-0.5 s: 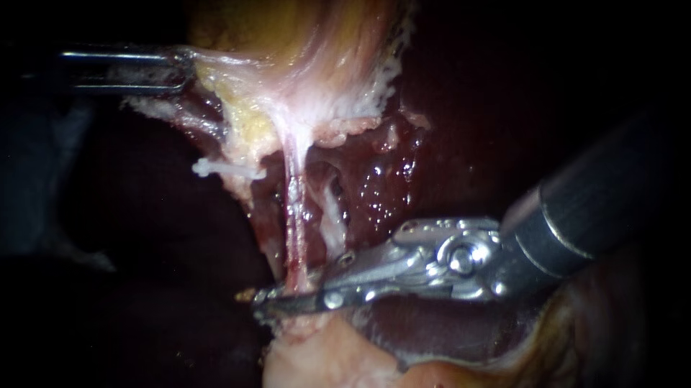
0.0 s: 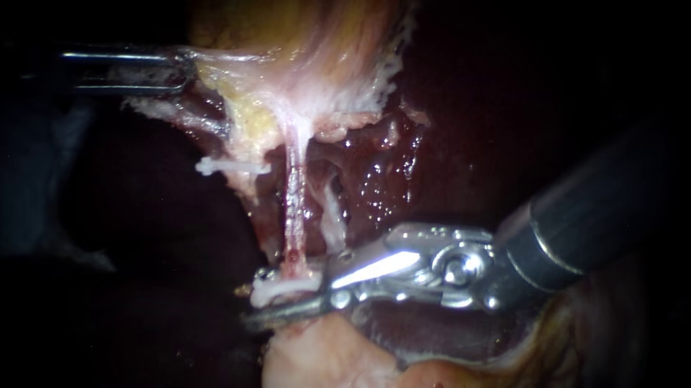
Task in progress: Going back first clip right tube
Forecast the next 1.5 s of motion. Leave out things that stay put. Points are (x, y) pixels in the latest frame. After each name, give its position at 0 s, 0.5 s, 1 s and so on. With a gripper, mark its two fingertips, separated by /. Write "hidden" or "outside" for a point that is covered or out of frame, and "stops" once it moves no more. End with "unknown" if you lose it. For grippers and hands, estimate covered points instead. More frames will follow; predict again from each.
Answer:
white surgical clip: (286, 288) (296, 268) stops
right gripper: (260, 276)/(242, 321) (276, 241)/(257, 295) (348, 208)/(338, 273) (406, 188)/(400, 255)

